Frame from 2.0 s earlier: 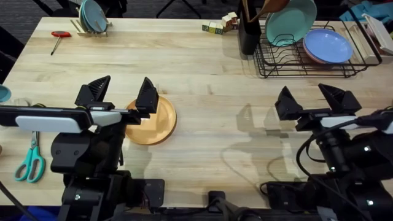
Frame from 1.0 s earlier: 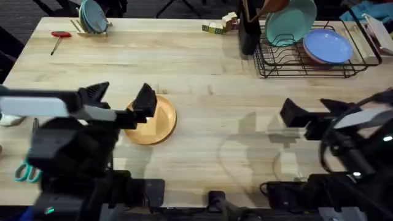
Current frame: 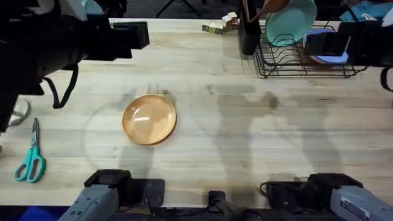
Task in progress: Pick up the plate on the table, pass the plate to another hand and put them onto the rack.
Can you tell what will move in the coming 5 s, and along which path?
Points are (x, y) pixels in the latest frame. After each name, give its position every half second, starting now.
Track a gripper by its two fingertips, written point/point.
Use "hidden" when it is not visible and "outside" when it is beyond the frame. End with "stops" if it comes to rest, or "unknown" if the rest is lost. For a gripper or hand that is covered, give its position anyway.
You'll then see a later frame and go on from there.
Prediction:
orange plate: (149, 119) (149, 119) (149, 119) (149, 119) (149, 119) (149, 119) (149, 119) (148, 119) (146, 120) (150, 117) (154, 91)
robot's left gripper: (94, 29)/(136, 30) (97, 44)/(137, 43) (66, 70)/(104, 57) (69, 83)/(105, 69) (89, 103)/(120, 89) (99, 103)/(128, 92) (106, 111)/(134, 102) (109, 112)/(136, 103) (118, 115)/(133, 110) (128, 109)/(128, 109) (129, 85)/(129, 85)
robot's right gripper: (311, 45)/(351, 47) (311, 46)/(352, 46) (309, 47)/(350, 46) (309, 47)/(350, 46) (309, 47)/(350, 46) (303, 51)/(341, 50) (304, 42)/(343, 41) (305, 38)/(344, 38) (305, 38)/(344, 38) (307, 28)/(348, 28) (286, 30)/(322, 28)

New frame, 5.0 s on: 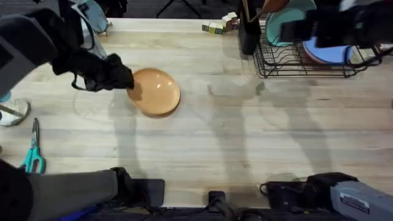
orange plate: (154, 91) (163, 66) (170, 56) (170, 54) (171, 55) (171, 55) (171, 55) (174, 55) (177, 56) (187, 52) (224, 30)
robot's left gripper: (129, 85)/(129, 85) (138, 58)/(138, 58) (143, 54)/(143, 54) (143, 52)/(143, 52) (143, 52)/(143, 52) (143, 52)/(143, 52) (143, 52)/(143, 52) (141, 52)/(141, 52) (139, 54)/(146, 47) (133, 52)/(151, 34) (111, 7)/outside
robot's right gripper: (286, 30)/(322, 28) (248, 38)/(280, 29) (237, 31)/(270, 25) (223, 25)/(252, 33) (198, 47)/(225, 55) (187, 44)/(212, 54) (179, 47)/(201, 55) (190, 52)/(190, 52) (196, 51)/(196, 51) (200, 49)/(200, 49) (225, 17)/(225, 17)

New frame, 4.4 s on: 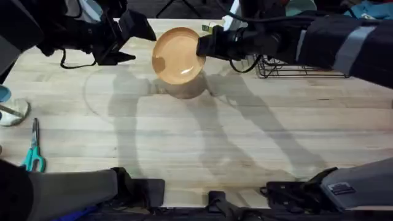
orange plate: (179, 56) (216, 35) (253, 13) (300, 2) (322, 1) (314, 7) (301, 20) (293, 32) (293, 39) (296, 38) (297, 41)
robot's left gripper: (134, 55)/(152, 37) (114, 13)/outside outside outside outside (109, 8)/outside (110, 11)/outside (110, 12)/outside (111, 16)/(139, 1) stops
robot's right gripper: (199, 49)/(199, 49) (217, 24)/(217, 24) outside outside outside outside (314, 5)/(314, 5) (298, 17)/(298, 17) (291, 38)/(301, 7) (306, 30)/outside (318, 16)/outside

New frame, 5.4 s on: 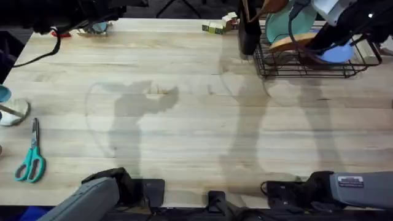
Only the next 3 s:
orange plate: (297, 45) (295, 51) (295, 55) (294, 53) (293, 49) (295, 42) (294, 36)
robot's right gripper: (311, 36)/(338, 6) (303, 51)/(325, 24) (304, 59)/(322, 32) (309, 50)/(331, 22) (304, 47)/(336, 31) (305, 29)/(340, 20) (318, 8)/(354, 7)

